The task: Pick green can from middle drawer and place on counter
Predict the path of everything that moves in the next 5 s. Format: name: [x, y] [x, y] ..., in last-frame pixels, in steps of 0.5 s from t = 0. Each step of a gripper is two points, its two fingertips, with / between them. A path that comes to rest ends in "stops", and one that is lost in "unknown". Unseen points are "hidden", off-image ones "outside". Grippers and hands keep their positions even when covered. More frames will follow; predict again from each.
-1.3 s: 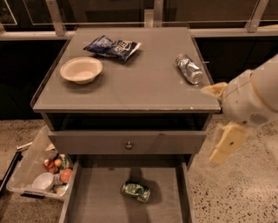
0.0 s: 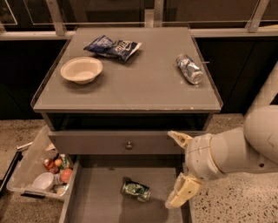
robot gripper: [168, 133]/[167, 206] [155, 142]/[153, 208] [151, 150]/[147, 210] [149, 159]/[145, 214] [149, 163]/[145, 216] [149, 164]/[144, 216] [148, 164]/[143, 213] [147, 164]/[142, 212] [146, 167]/[140, 213] [145, 170]/[139, 213] [143, 173]/[137, 212]

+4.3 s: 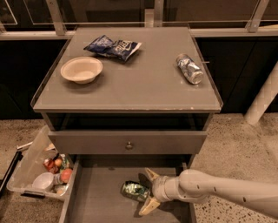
green can: [136, 192] [136, 192] [136, 192] [136, 191] [135, 191] [136, 190] [138, 189] [149, 181] [155, 174] [159, 167] [162, 160]
robot gripper: [145, 169]/[139, 214] [144, 172]/[138, 213] [142, 176]/[136, 212] [141, 178]/[136, 208] [140, 180]/[135, 204] [140, 181]/[136, 201] [141, 180]/[138, 201] [151, 172]/[149, 193] [157, 164]/[155, 187] [160, 157]/[160, 181] [164, 150]/[165, 175]

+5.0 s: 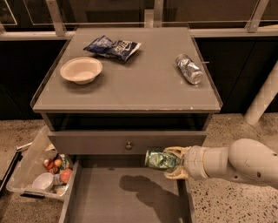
green can: [162, 160] [162, 142] [161, 124] [159, 109] [152, 99] [145, 90] [137, 81] [142, 75] [148, 68] [148, 68] [146, 70]
robot gripper: [164, 150]/[165, 175] [163, 130]/[165, 157] [162, 111]/[165, 139] [159, 95]/[162, 124] [153, 86]/[155, 115] [147, 77]/[148, 105] [139, 68]/[139, 95] [145, 64]/[142, 88] [153, 60]/[146, 82] [154, 60]/[146, 82] [152, 62]/[143, 83]

